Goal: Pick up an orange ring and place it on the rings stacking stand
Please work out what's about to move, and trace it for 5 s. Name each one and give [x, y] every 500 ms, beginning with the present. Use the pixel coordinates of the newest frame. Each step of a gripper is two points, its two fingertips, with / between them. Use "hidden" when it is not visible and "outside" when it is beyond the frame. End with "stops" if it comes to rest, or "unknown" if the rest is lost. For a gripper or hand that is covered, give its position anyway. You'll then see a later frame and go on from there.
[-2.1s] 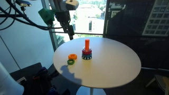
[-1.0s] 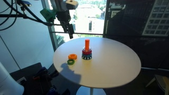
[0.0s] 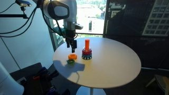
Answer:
orange ring: [73, 57] [73, 57] [73, 57] [73, 57] [73, 57] [73, 57] [73, 57] [73, 57] [74, 56] [74, 52] [76, 44]
gripper: [73, 53]/[68, 48] [75, 56]/[70, 51] [75, 56]/[70, 52] [76, 58]/[71, 54] [77, 59]/[72, 55] [78, 59]/[73, 55] [78, 59]/[74, 56] [78, 59]/[74, 57] [77, 59]/[75, 58] [77, 54]/[76, 53] [78, 46]/[77, 46]

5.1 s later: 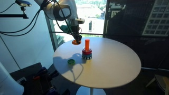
orange ring: [77, 42] [80, 39] [83, 35] [85, 35] [86, 37] [86, 39] [86, 40] [87, 41] [87, 41] [87, 42] [87, 47]
gripper: [79, 44]/[78, 44] [82, 38]/[82, 38] [86, 36]/[85, 35] [88, 37]/[87, 36] [89, 39]/[88, 39] [89, 41]/[88, 40] [89, 41]/[87, 40] [90, 42]/[85, 38] [91, 42]/[87, 38] [93, 44]/[89, 39] [92, 47]/[88, 42]

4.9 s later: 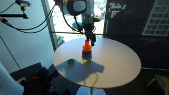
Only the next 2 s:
gripper: [93, 46]/[88, 41] [91, 47]/[87, 43] [84, 48]/[80, 43] [79, 48]/[74, 43] [74, 42]/[70, 38]

